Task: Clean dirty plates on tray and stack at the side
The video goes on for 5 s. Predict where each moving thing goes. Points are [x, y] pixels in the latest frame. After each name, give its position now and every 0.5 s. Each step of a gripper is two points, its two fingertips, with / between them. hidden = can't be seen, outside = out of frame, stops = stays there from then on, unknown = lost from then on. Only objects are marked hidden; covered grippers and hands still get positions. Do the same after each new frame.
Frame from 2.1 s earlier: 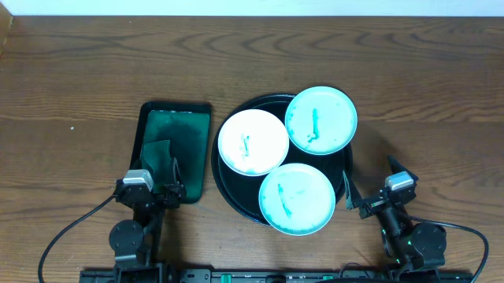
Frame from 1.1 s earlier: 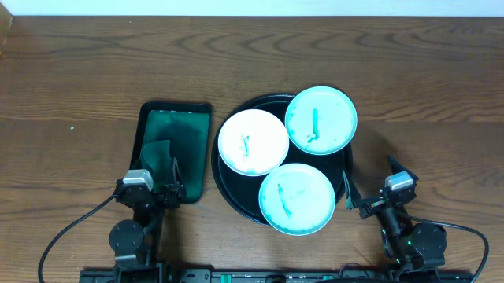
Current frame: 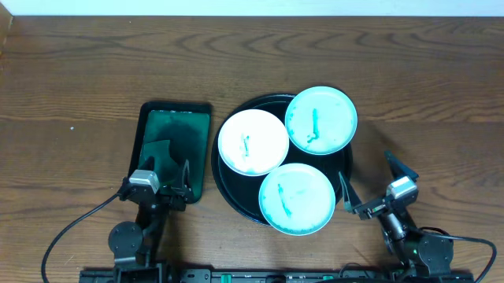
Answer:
green sponge: [161, 164] [161, 164] [161, 164] [161, 164] [161, 164] [161, 164] [162, 165] [162, 161] [165, 154] [196, 144] [238, 138]
robot's left gripper: [153, 156]/[185, 160] [153, 146]/[184, 143] [157, 152]/[186, 144] [141, 158]/[168, 146] [141, 160]/[168, 147] [141, 155]/[167, 142] [164, 163]/[168, 161] [163, 160]/[165, 160] [165, 157]/[167, 157] [206, 128]/[208, 127] [240, 138]/[241, 138]
robot's right gripper: [341, 172]/[382, 152] [337, 150]/[375, 131] [322, 133]/[347, 129] [294, 138]/[310, 132] [279, 143]/[289, 142] [286, 144]/[286, 144] stops

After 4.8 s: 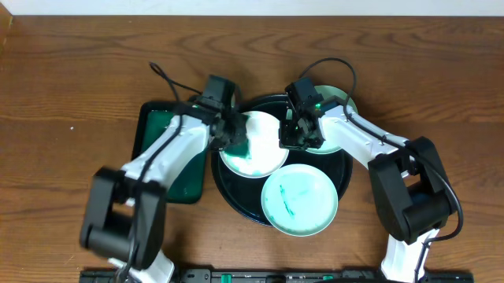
green sponge: [235, 138] [242, 137] [259, 138] [254, 142] [246, 141] [255, 139] [264, 141] [253, 143] [239, 143] [206, 140] [170, 148]
robot's left gripper: [238, 134]/[240, 133] [243, 137]/[244, 137] [273, 137]/[274, 136] [266, 142]/[267, 142] [238, 143]/[239, 143] [267, 138]/[269, 138] [278, 142]/[279, 142] [274, 146]/[276, 145] [233, 144]/[234, 144] [205, 130]/[206, 129] [159, 151]/[161, 151]

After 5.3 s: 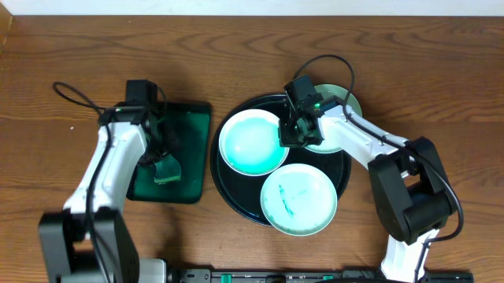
white plate: [254, 142] [232, 116] [208, 89] [172, 99] [165, 102] [166, 95] [167, 85] [173, 86] [216, 83] [319, 79] [408, 112]
robot's left gripper: [155, 153]/[173, 144] [146, 148]/[173, 133] stops
robot's right gripper: [287, 139]/[287, 139] [291, 100]/[291, 100] [243, 75]/[243, 75] [201, 76]/[201, 76] [193, 81]/[193, 81] [192, 75]/[192, 75] [195, 69]/[195, 69] [196, 68]/[196, 68] [235, 72]/[235, 72] [374, 76]/[374, 76] [438, 142]/[438, 142]

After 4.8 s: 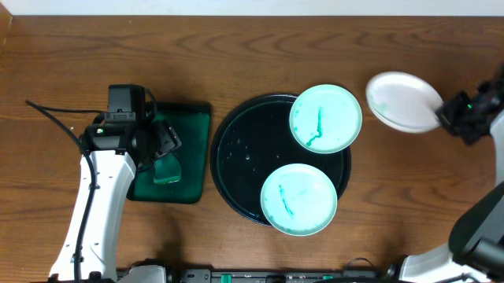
white plate: [405, 102] [405, 118] [400, 127] [396, 134] stops
mint green plate: [326, 119] [326, 118] [325, 118] [324, 115] [317, 107] [291, 123] [275, 129] [262, 134] stops
green sponge: [165, 161] [165, 161] [165, 161] [165, 161] [165, 161] [165, 161] [165, 161] [164, 161] [164, 162] [161, 162] [160, 146]
robot's left gripper: [146, 150]/[174, 135] [146, 150]/[174, 135] [146, 150]/[174, 135] [146, 150]/[174, 135] [146, 150]/[174, 135] [146, 150]/[174, 135] [141, 149]/[171, 137] [155, 154]/[177, 144] [161, 162]/[172, 157] [161, 160]/[163, 159] [155, 140]/[157, 139]
robot's right gripper: [442, 121]/[442, 121] [417, 155]/[430, 168] [364, 98]/[385, 102] [356, 116]/[357, 116] [352, 99]/[352, 99] [307, 114]/[307, 114] [293, 117]/[299, 116] [296, 121]/[303, 119] [295, 123]/[299, 121] [313, 117]/[313, 117] [310, 117]/[310, 117]

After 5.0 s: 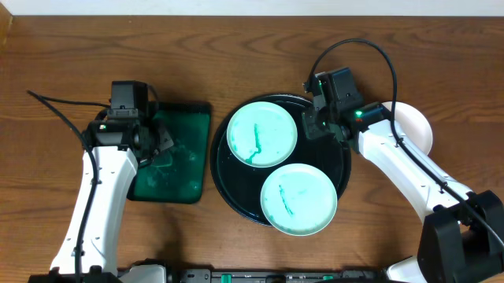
mint green plate: [262, 134] [262, 135] [259, 136] [256, 137] [256, 137] [258, 149] [260, 147] stops
light turquoise plate: [298, 200] [299, 200] [299, 200] [299, 200] [299, 200] [310, 208] [307, 209] [302, 211] [302, 211] [295, 211] [295, 211]
green sponge: [160, 146] [160, 146] [163, 146] [165, 145] [166, 144] [187, 135] [246, 140] [261, 140] [236, 142] [253, 136] [267, 149]
robot's left gripper: [155, 140]/[157, 139] [155, 139]/[157, 138] [156, 139]/[158, 138] [163, 138]/[165, 138] [163, 136]/[165, 136] [193, 121]/[196, 121] [255, 142]/[257, 142] [271, 139]/[273, 139] [234, 147]/[236, 147] [260, 135]/[262, 135] [278, 150]/[280, 149]
robot's right gripper: [310, 117]/[310, 117] [308, 116]/[308, 116] [296, 129]/[301, 127] [293, 132]/[297, 130] [280, 128]/[291, 122] [286, 135]/[286, 135] [289, 136]/[289, 136] stops

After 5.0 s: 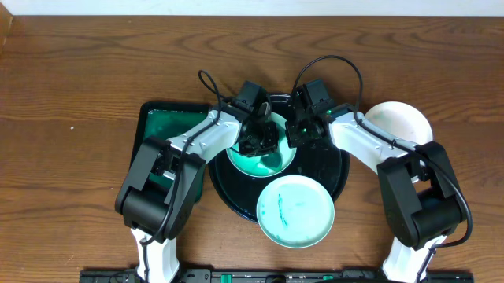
mint green plate: [261, 144] [261, 144] [261, 143] [261, 140] [261, 140] [261, 140] [260, 139] [257, 136] [239, 127] [211, 114] [184, 101]
light turquoise plate: [295, 211] [295, 211] [293, 211] [286, 211] stops
green sponge: [267, 149] [249, 145] [244, 139] [259, 133] [262, 141] [233, 143] [195, 141] [170, 159] [160, 167] stops
robot's left gripper: [278, 150]/[280, 149] [254, 156]/[256, 155] [235, 138]/[237, 138] [265, 128]/[266, 128] [282, 144]/[283, 144] [242, 150]/[243, 149] [170, 130]/[172, 129] [151, 158]/[165, 151] [131, 151]/[155, 137] [124, 163]/[154, 146] [125, 163]/[155, 145]
robot's right gripper: [292, 136]/[292, 136] [292, 135]/[292, 135] [292, 136]/[292, 136] [293, 135]/[293, 135] [293, 135]/[293, 135] [293, 134]/[293, 134] [293, 134]/[293, 134] [294, 133]/[294, 133] [245, 91]/[245, 91] [197, 88]/[197, 88] [192, 86]/[192, 86]

